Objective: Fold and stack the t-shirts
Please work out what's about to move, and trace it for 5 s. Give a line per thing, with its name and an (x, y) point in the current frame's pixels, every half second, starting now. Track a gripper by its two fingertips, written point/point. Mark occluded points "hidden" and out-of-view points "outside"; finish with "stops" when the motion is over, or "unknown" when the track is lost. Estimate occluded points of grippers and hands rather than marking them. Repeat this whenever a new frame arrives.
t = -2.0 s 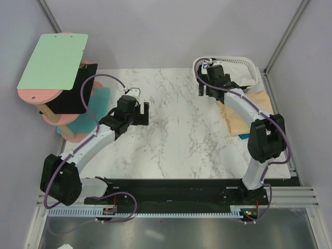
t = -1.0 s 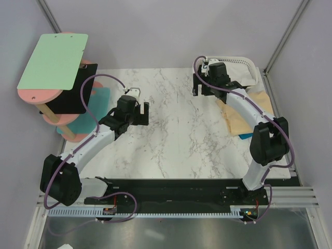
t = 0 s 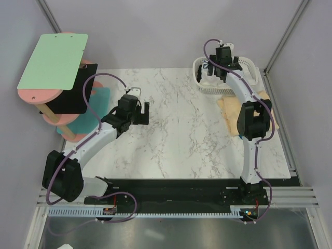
white t-shirt with daisy print: (226, 74) (226, 74) (226, 74) (226, 74) (226, 74) (226, 74) (226, 74) (226, 74) (226, 74) (223, 72) (213, 75)
robot's right gripper: (213, 72)/(229, 73) (218, 79)/(233, 80) (225, 81)/(225, 81) (230, 59)/(230, 59) (230, 61)/(246, 65) (248, 79)/(262, 87) (243, 81)/(252, 88) (244, 74)/(254, 82) (246, 82)/(246, 82) (230, 59)/(230, 59) (207, 37)/(207, 37)

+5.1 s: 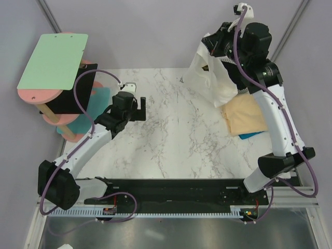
white t-shirt with daisy print: (212, 75) (188, 108) (170, 132) (169, 134) stops
robot's left gripper: (126, 111)/(144, 112) (121, 109)/(140, 109) (116, 107)/(135, 107) (144, 103)/(160, 102) (156, 119)/(169, 117) (128, 114)/(142, 110) (126, 121)/(141, 117) (132, 130)/(143, 126) (141, 128)/(144, 127) (140, 121)/(140, 121) (132, 122)/(145, 118)
robot's right gripper: (205, 38)/(205, 38) (209, 38)/(209, 38) (133, 110)/(141, 106) (162, 110)/(177, 103) (174, 125)/(189, 119) (176, 119)/(192, 114) (180, 115)/(196, 111) (185, 115)/(201, 111) (189, 125)/(206, 121) (190, 136)/(206, 134) (191, 147)/(205, 146)

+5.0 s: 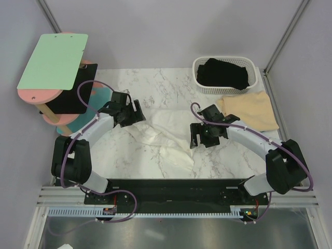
white t-shirt with daisy print: (169, 134) (169, 134) (167, 133) (162, 129) (160, 127) (158, 129) (158, 130) (157, 129) (158, 129) stops
robot's left gripper: (132, 123)/(145, 119) (136, 128)/(144, 125) (139, 125)/(139, 125) (130, 105)/(130, 105) (116, 86)/(116, 86) (117, 90)/(117, 90) (118, 93)/(118, 93) (116, 94)/(116, 94) (120, 98)/(120, 98) (122, 102)/(122, 102) (122, 105)/(122, 105)
robot's right gripper: (190, 147)/(205, 147) (190, 146)/(204, 146) (197, 144)/(197, 144) (203, 123)/(203, 123) (216, 106)/(216, 106) (193, 135)/(206, 132) (200, 149)/(209, 147) (209, 127)/(209, 127) (210, 100)/(226, 100) (211, 103)/(226, 107) (208, 117)/(218, 126)

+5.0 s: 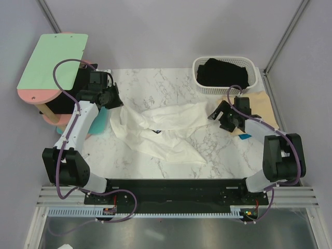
white t-shirt with daisy print: (160, 130) (160, 130) (160, 130) (160, 130) (163, 128) (167, 127) (172, 141) (169, 142) (165, 135) (165, 134) (164, 137)
robot's left gripper: (122, 104)/(122, 104) (122, 105)/(122, 105) (122, 106)/(122, 106) (122, 106)/(122, 106) (118, 101)/(118, 101) (104, 98)/(104, 98) (68, 109)/(68, 109) (117, 79)/(117, 79) (130, 76)/(130, 76) (127, 80)/(127, 80) (127, 94)/(127, 94)
robot's right gripper: (209, 118)/(219, 126) (208, 121)/(215, 131) (210, 117)/(213, 125) (213, 119)/(213, 119) (221, 92)/(221, 92) (244, 85)/(244, 85) (284, 96)/(284, 96) (237, 86)/(237, 86) (214, 91)/(214, 91) (215, 83)/(215, 83) (215, 103)/(215, 103)

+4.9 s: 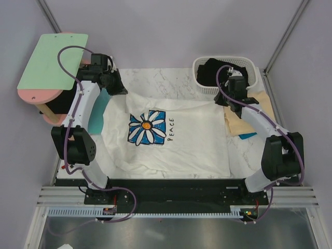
robot's left gripper: (127, 92)/(127, 92) (126, 96)/(126, 96) (127, 100)/(127, 100) (112, 112)/(129, 107) (120, 110)/(136, 107) (130, 138)/(143, 136) (131, 132)/(143, 131) (135, 129)/(135, 129) (135, 123)/(135, 123) (133, 126)/(133, 126) (129, 130)/(135, 129)
robot's right gripper: (215, 98)/(215, 98) (216, 117)/(216, 117) (218, 127)/(218, 127) (203, 122)/(219, 122) (175, 125)/(189, 123) (164, 110)/(177, 109) (169, 113)/(182, 112) (172, 114)/(186, 113) (173, 116)/(187, 116) stops

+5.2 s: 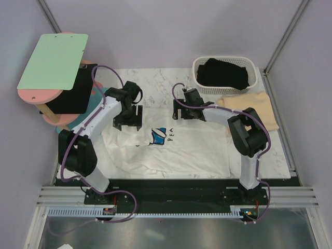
white t-shirt with daisy print: (164, 142) (164, 142) (166, 140) (168, 132) (167, 126) (167, 126) (167, 126) (167, 126) (167, 126) (167, 128) (167, 131)
robot's left gripper: (122, 130)/(138, 130) (137, 117)/(137, 117) (139, 121)/(139, 121) (138, 112)/(138, 112) (130, 107)/(140, 107) (128, 139)/(145, 135) (131, 160)/(148, 156) (133, 163)/(148, 158) (147, 155)/(150, 154) (143, 157)/(143, 157) (134, 167)/(134, 167)
robot's right gripper: (174, 117)/(188, 116) (197, 111)/(197, 111) (204, 119)/(204, 119) (202, 107)/(202, 107) (205, 105)/(211, 105) (214, 132)/(230, 136) (216, 153)/(229, 160) (218, 149)/(228, 154) (219, 148)/(228, 154) (223, 150)/(223, 150) (225, 153)/(225, 153)

